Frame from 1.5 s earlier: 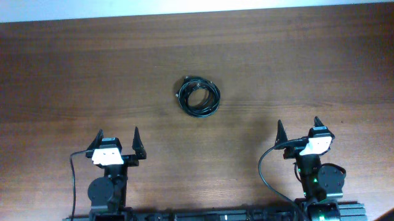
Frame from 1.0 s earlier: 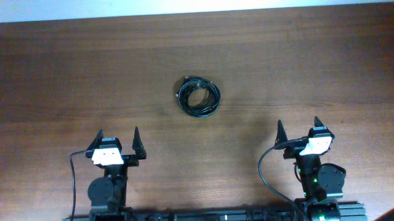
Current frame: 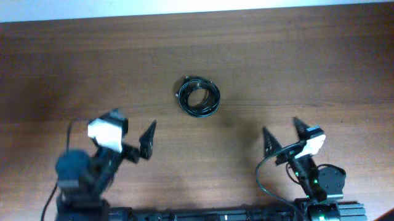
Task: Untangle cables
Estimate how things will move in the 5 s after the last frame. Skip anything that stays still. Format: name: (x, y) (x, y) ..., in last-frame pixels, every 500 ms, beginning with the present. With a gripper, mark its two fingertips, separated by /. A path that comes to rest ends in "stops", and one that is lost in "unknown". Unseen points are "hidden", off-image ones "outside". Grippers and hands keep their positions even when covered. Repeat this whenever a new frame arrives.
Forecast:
black cable: (198, 97) (198, 97) (198, 97) (198, 97) (188, 103) (177, 107) (186, 107) (209, 123) (209, 123) (206, 98) (215, 88)
black USB cable: (198, 97) (198, 97) (198, 97) (198, 97) (188, 103) (177, 109) (183, 106) (201, 117) (201, 117) (195, 106) (196, 110)
thick black cable: (198, 97) (198, 97) (198, 97) (198, 97) (188, 103) (177, 109) (181, 105) (194, 115) (194, 115) (190, 107) (192, 118)
robot's left gripper: (119, 107)/(154, 120) (156, 96)/(177, 103) (148, 105)/(171, 102) (142, 106)/(166, 103) (142, 106)/(166, 103) (151, 106)/(163, 103) (164, 94)/(166, 94) (133, 97)/(150, 93) (121, 100)/(149, 93) (123, 100)/(146, 94) (178, 96)/(202, 109)
robot's right gripper: (267, 127)/(294, 118) (275, 146)/(295, 127) (220, 112)/(240, 116) (200, 102)/(212, 107) (201, 105)/(202, 105) (174, 97)/(174, 97) (251, 86)/(252, 86) (213, 105)/(242, 103) (249, 135)/(270, 140) (226, 85)/(226, 85) (237, 61)/(237, 61)

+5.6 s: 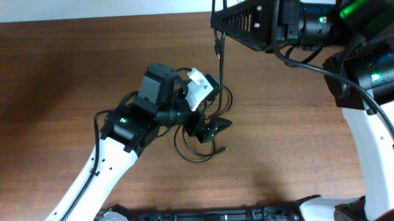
black cable: (208, 77) (212, 75) (217, 71) (167, 53) (159, 16) hidden (25, 53) (26, 67) (42, 57) (58, 46) (66, 47)
black USB cable: (194, 114) (194, 114) (194, 114) (188, 94) (192, 96) stops
thick black cable: (188, 120) (188, 120) (188, 120) (187, 113) stops
robot's left gripper: (214, 96)/(233, 122) (218, 107)/(226, 117) (221, 112)/(221, 112) (161, 41)/(161, 41) outside outside (50, 38)/(70, 32) (37, 62)/(67, 52) (37, 76)/(59, 66) (52, 59)/(52, 59) (55, 56)/(59, 55)
robot's right gripper: (218, 34)/(218, 34) (218, 31)/(218, 31) (245, 21)/(239, 23) (230, 54)/(253, 66) (217, 82)/(245, 84) (225, 107)/(252, 108) (226, 132)/(252, 133) stops

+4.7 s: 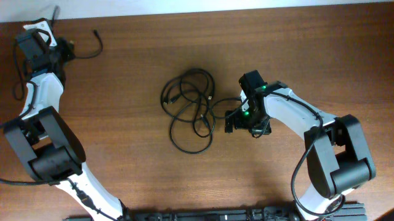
black cable: (65, 42) (67, 51) (66, 52) (62, 48) (65, 50) (65, 50) (65, 50) (67, 49) stops
robot's left gripper: (59, 41)/(59, 41) (34, 67)/(53, 61) (33, 53)/(56, 47) (59, 62)/(59, 62) (64, 59)/(69, 49) (15, 65)/(35, 46) (44, 65)/(64, 50) (67, 69)/(67, 69) (86, 67)/(85, 58) (52, 63)/(60, 47) (104, 61)/(122, 46)
robot's right gripper: (226, 130)/(251, 132) (226, 130)/(251, 132) (226, 130)/(251, 132) (226, 130)/(251, 132) (226, 130)/(251, 132) (226, 130)/(251, 132) (226, 130)/(251, 132) (226, 130)/(251, 132) (226, 130)/(251, 132) (226, 130)/(251, 132) (241, 105)/(270, 110)

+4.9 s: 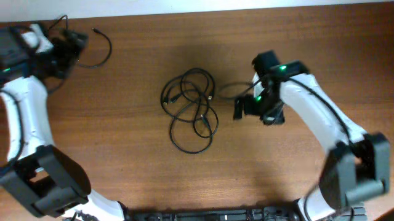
black USB cable: (193, 98) (193, 98) (193, 89) (192, 77) (191, 64) (167, 52) (211, 37) (188, 40) (210, 35) (224, 38) (215, 30)
robot's left gripper: (78, 57)/(92, 37) (189, 88)/(214, 92) (207, 114)/(226, 116) (220, 104)/(220, 104) (208, 29)/(208, 29) (172, 29)/(172, 29) (217, 23)/(217, 23) (189, 27)/(189, 27) (215, 9)/(215, 9) (210, 14)/(210, 14) (233, 11)/(233, 11)
robot's right gripper: (235, 117)/(263, 121) (285, 86)/(312, 99) stops

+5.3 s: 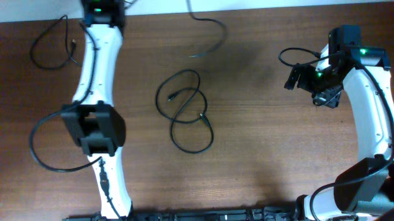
black USB cable: (200, 18) (127, 18) (94, 34) (61, 63) (50, 90) (48, 101) (52, 101) (52, 106) stops
robot's left gripper: outside outside outside (1, 49)/(1, 49) (15, 72)/(15, 72) (42, 92)/(42, 92) (59, 76)/(59, 76) (41, 104)/(41, 98) (39, 107)/(39, 107) (24, 110)/(31, 88) (34, 110)/(34, 110)

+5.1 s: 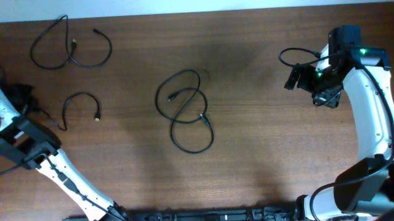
black USB cable: (52, 106) (54, 103) (54, 102) (54, 102) (54, 102) (50, 99) (43, 94) (40, 93) (41, 88) (52, 66) (65, 69)
robot's left gripper: (38, 109)/(38, 109) (46, 100)/(55, 78) (41, 64)/(52, 41) (52, 82)/(79, 61) (93, 108)/(105, 98) (103, 104)/(103, 104) (96, 62)/(96, 62) (65, 84)/(65, 84) (49, 61)/(49, 61) (71, 38)/(71, 38) (63, 53)/(63, 52)

